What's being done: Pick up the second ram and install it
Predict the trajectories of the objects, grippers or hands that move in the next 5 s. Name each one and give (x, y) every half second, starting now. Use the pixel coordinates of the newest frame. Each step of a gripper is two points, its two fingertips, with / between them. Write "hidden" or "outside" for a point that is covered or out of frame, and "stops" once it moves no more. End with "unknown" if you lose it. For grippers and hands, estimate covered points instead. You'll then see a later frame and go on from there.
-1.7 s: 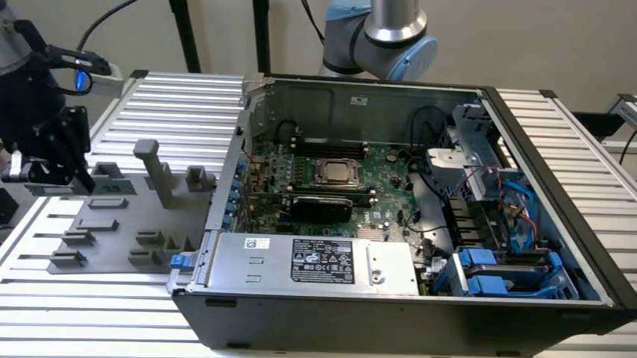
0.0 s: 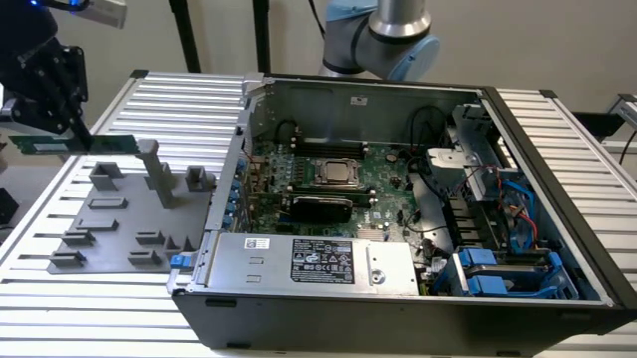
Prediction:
green RAM stick: (76, 145) (92, 139) (109, 133) (128, 130) (149, 129) (171, 129) (192, 128) (211, 126) (229, 124) (248, 123) (267, 121)
gripper: (86, 145)/(84, 148) (100, 136)/(98, 138) (118, 132)/(117, 134) (139, 130)/(138, 132) (160, 130)/(159, 132) (181, 130)/(180, 132) (201, 129)/(201, 131) (221, 126)/(220, 128) (239, 122)/(239, 124) (258, 121)/(257, 123) (274, 121)/(274, 123)

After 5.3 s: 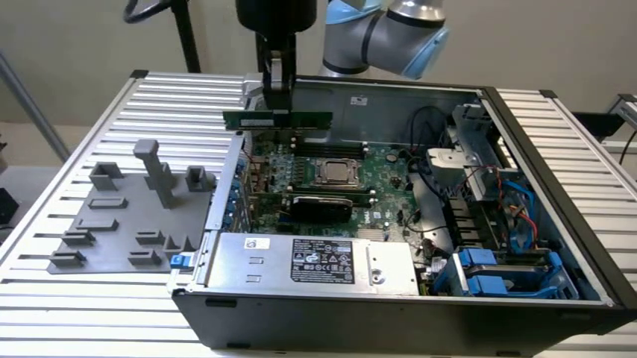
green RAM stick: (278, 120) (292, 123) (306, 125) (315, 127) (322, 130) (327, 132) (330, 132) (333, 131) (336, 134) stops
gripper: (284, 123)/(284, 125) (299, 126)/(299, 127) (311, 128)/(311, 129) (321, 129)/(321, 131) (327, 133)/(327, 135) (331, 135)/(332, 137) (334, 134)/(334, 136) (337, 134)/(337, 136) (340, 137)/(341, 139) (343, 140)/(343, 142) (343, 143)/(343, 144)

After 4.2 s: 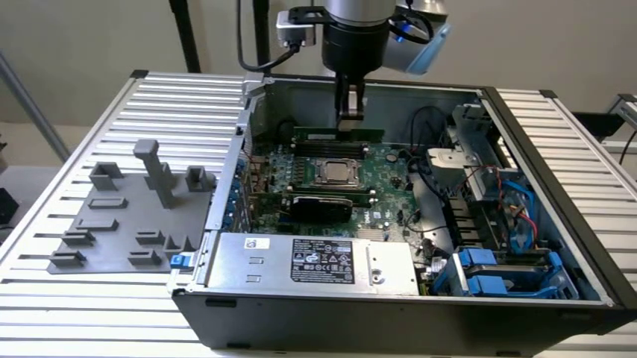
green RAM stick: (337, 135) (338, 137) (339, 139) (339, 140) (339, 140) (339, 140) (339, 140) (339, 143) (337, 147) (336, 151) (335, 155)
gripper: (342, 139)/(342, 140) (343, 141)/(343, 143) (343, 143)/(343, 145) (343, 144)/(343, 146) (343, 143)/(343, 145) (343, 143)/(343, 145) (343, 143)/(343, 145) (342, 146)/(342, 148) (340, 151)/(340, 152) (339, 155)/(339, 157) (338, 159)/(338, 161)

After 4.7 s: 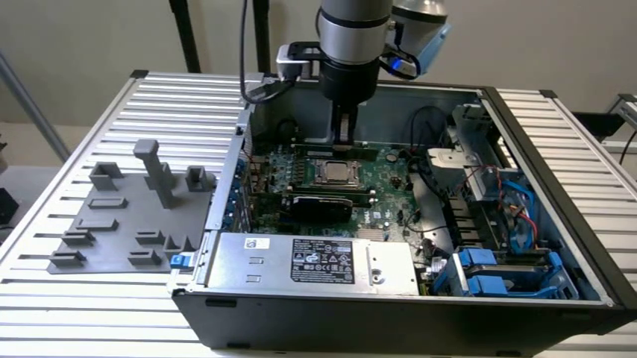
green RAM stick: (335, 153) (335, 157) (334, 161) (333, 164) (333, 168) (333, 172) (332, 176) (332, 179) stops
gripper: (339, 157)/(339, 158) (338, 161)/(338, 162) (337, 165)/(337, 166) (337, 169)/(337, 170) (336, 173)/(336, 174) (335, 176)/(335, 178) (335, 180)/(335, 181) (335, 182)/(335, 184) stops

